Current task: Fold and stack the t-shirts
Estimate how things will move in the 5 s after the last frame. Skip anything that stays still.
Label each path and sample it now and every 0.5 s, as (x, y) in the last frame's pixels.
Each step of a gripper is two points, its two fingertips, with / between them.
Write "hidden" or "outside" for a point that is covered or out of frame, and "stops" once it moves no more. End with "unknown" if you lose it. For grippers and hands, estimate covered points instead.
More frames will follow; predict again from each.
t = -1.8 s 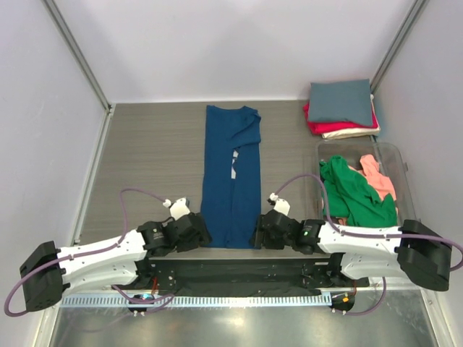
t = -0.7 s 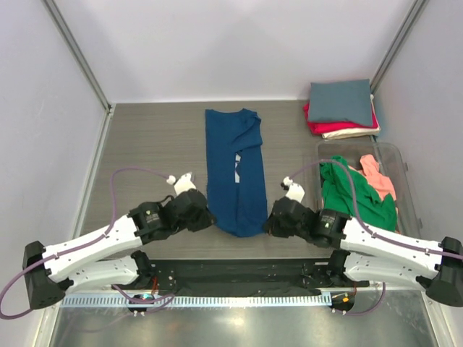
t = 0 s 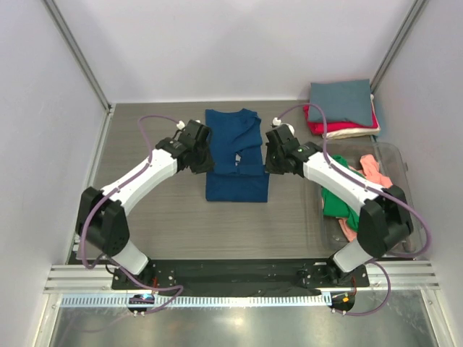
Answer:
dark blue t-shirt: (236, 155) (236, 154) (235, 153) (235, 153) (235, 153) (235, 153) (235, 153) (235, 153) (235, 153) (234, 155) (234, 170)
robot's left gripper: (211, 169)/(211, 169) (212, 160)/(212, 160) (199, 138)/(213, 133) (196, 165)/(209, 160) (194, 178)/(206, 174) (191, 185)/(203, 180) (197, 194)/(208, 189) (204, 193)/(213, 188) (207, 192)/(209, 191) (209, 192)/(209, 192) (214, 207)/(214, 207)
robot's right gripper: (267, 169)/(268, 169) (264, 158)/(265, 158) (256, 132)/(274, 136) (252, 160)/(267, 163) (231, 164)/(245, 166) (235, 98)/(249, 102) (253, 157)/(268, 161) (256, 192)/(271, 196) (253, 190)/(265, 193) (259, 193)/(259, 193) (269, 203)/(270, 203)

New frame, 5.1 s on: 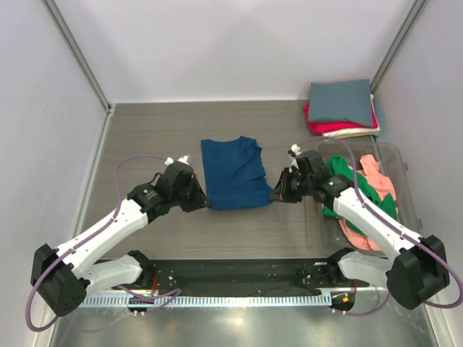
dark blue t-shirt: (234, 174) (232, 165) (232, 162) (232, 158) (232, 158) (231, 165) (226, 173) (226, 173) (226, 173) (229, 170) (268, 135)
robot's left gripper: (209, 203)/(209, 203) (200, 165)/(200, 165) (203, 144)/(203, 144) (195, 129)/(204, 123) (186, 139)/(206, 128) (183, 157)/(204, 148) (168, 162)/(192, 156) (156, 193)/(182, 189) (155, 194)/(180, 190) (154, 201)/(179, 195) (155, 196)/(179, 190)
robot's right gripper: (270, 198)/(270, 198) (259, 159)/(260, 159) (257, 142)/(258, 142) (251, 119)/(268, 125) (249, 136)/(261, 141) (235, 173)/(244, 177) (239, 160)/(256, 165) (254, 173)/(271, 182) (250, 167)/(260, 174) (256, 165)/(256, 166) (282, 120)/(282, 120)

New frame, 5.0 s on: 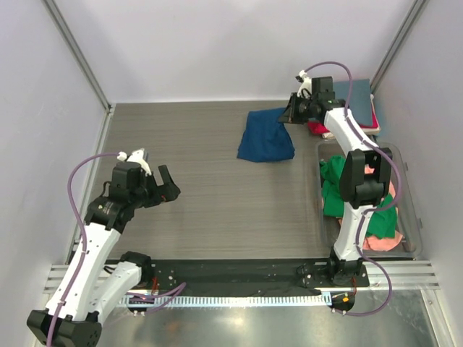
dark blue t-shirt: (266, 137) (295, 119) (317, 101) (328, 95) (333, 99) (336, 98) stops
robot's right gripper: (278, 121)/(279, 121) (301, 101)/(302, 101) (326, 84)/(327, 83) (343, 74)/(343, 74) (349, 80)/(349, 80) (354, 80)/(354, 80) (363, 80)/(387, 82) (365, 47)/(384, 51) (329, 94)/(336, 100) (358, 98)/(361, 105) (395, 42)/(403, 54)

